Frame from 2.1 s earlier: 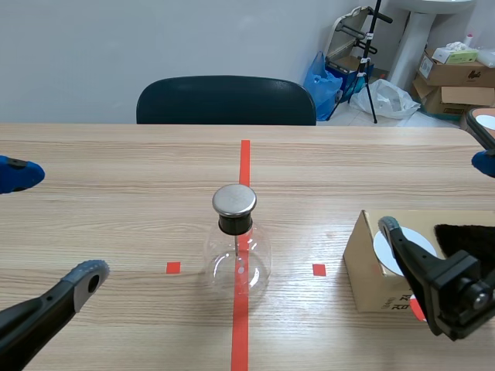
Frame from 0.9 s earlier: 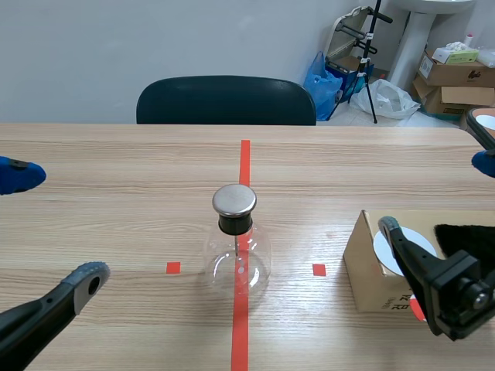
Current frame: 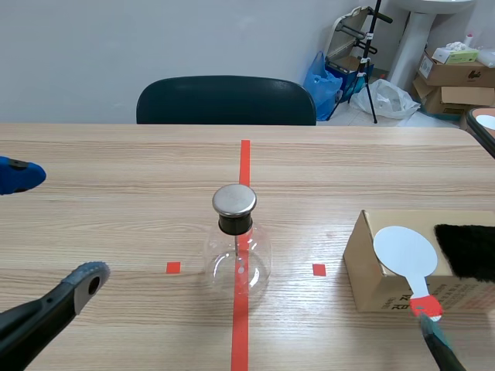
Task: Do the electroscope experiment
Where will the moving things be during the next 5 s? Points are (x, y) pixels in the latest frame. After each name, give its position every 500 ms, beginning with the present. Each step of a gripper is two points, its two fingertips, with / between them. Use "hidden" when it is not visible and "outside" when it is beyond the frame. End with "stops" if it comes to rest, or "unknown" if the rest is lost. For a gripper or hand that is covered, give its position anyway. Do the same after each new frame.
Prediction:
robot's right gripper: (425, 317)/outside (460, 361)/outside outside (440, 368)/(482, 296) (408, 332)/(443, 267) (396, 330)/(429, 266) (408, 315)/(424, 285) (416, 297)/(417, 296) stops

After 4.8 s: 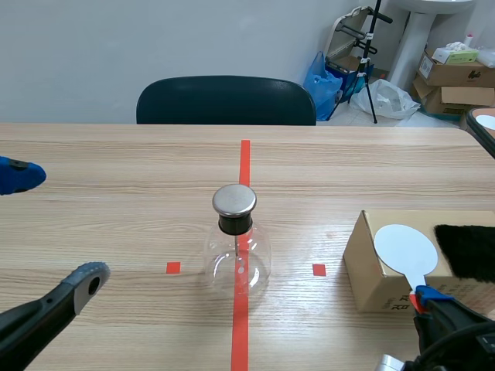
white paddle with red-taped handle: (409, 262) (409, 262) (409, 262) (409, 262) (409, 262) (409, 262) (409, 262) (401, 240) (388, 204) (357, 185) (329, 185)
robot's left gripper: (45, 183)/(102, 264) (45, 183)/(102, 264) (45, 183)/(102, 264) (45, 183)/(102, 264) (45, 183)/(102, 264) (45, 183)/(102, 264) (45, 186)/(102, 266) (47, 192)/(103, 270) (99, 225)/(99, 225) (123, 259)/(123, 259) (184, 260)/(184, 260)
robot's right gripper: (416, 297)/(417, 296) (416, 297)/(417, 296) (416, 297)/(417, 296) (416, 297)/(417, 296) (416, 297)/(417, 296) (416, 297)/(417, 296) (416, 297)/(417, 296) (424, 272)/(424, 271) (397, 226)/(398, 225) (359, 211)/(359, 210) (331, 207)/(332, 206)

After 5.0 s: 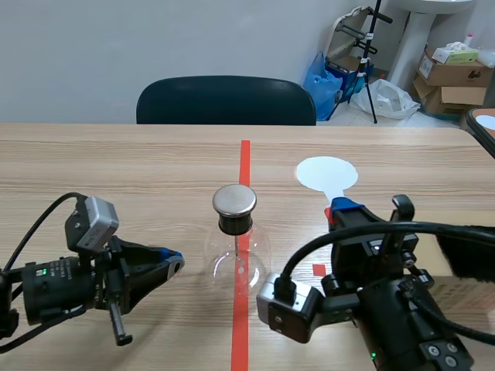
white paddle with red-taped handle: (329, 185) (318, 181) stops
robot's right gripper: (331, 207)/(332, 206) (321, 207)/(321, 206) stops

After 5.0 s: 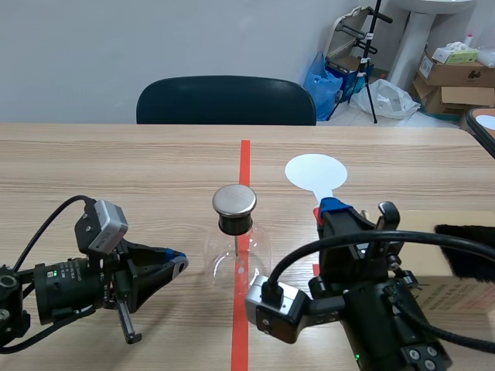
white paddle with red-taped handle: (319, 182) (253, 203) (225, 213) (224, 214) (252, 202) (324, 184) (377, 180) (352, 182) (305, 191) (258, 200) (240, 203)
robot's right gripper: (321, 207)/(322, 206) (263, 227)/(263, 226) (239, 241)/(239, 240) (240, 241)/(239, 240) (252, 233)/(252, 232) (331, 205)/(331, 204) (380, 203)/(381, 201) (348, 203)/(349, 202) (276, 219)/(276, 218) (255, 229)/(255, 228) (254, 230)/(254, 228)

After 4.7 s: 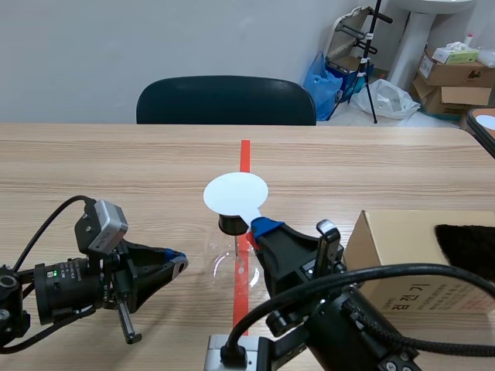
white paddle with red-taped handle: (240, 203) (240, 203) (257, 198) (322, 183) (372, 179) stops
robot's right gripper: (254, 230)/(254, 228) (254, 230)/(254, 228) (260, 227)/(260, 225) (329, 204)/(329, 202) (371, 201)/(371, 200) stops

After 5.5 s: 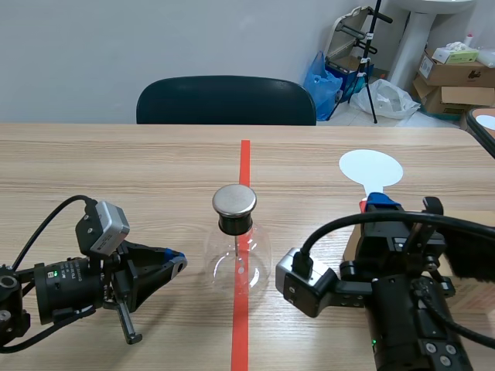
white paddle with red-taped handle: (372, 179) (373, 179) (373, 179) (404, 173) (459, 173) (493, 203) (493, 248) (486, 259) (465, 264) hidden (474, 277)
robot's left gripper: (185, 259)/(185, 259) (185, 259)/(185, 259) (185, 259)/(185, 259) (185, 259)/(185, 259) (170, 249)/(170, 249) (88, 274)/(88, 274) (13, 257)/(13, 297) (4, 231)/outside (6, 235)/outside (6, 235)/outside (4, 233)/outside
robot's right gripper: (368, 201)/(369, 200) (369, 201)/(370, 200) (369, 201)/(369, 200) (388, 191)/(388, 189) (479, 216)/(480, 215) outside outside outside outside (493, 310)/outside outside

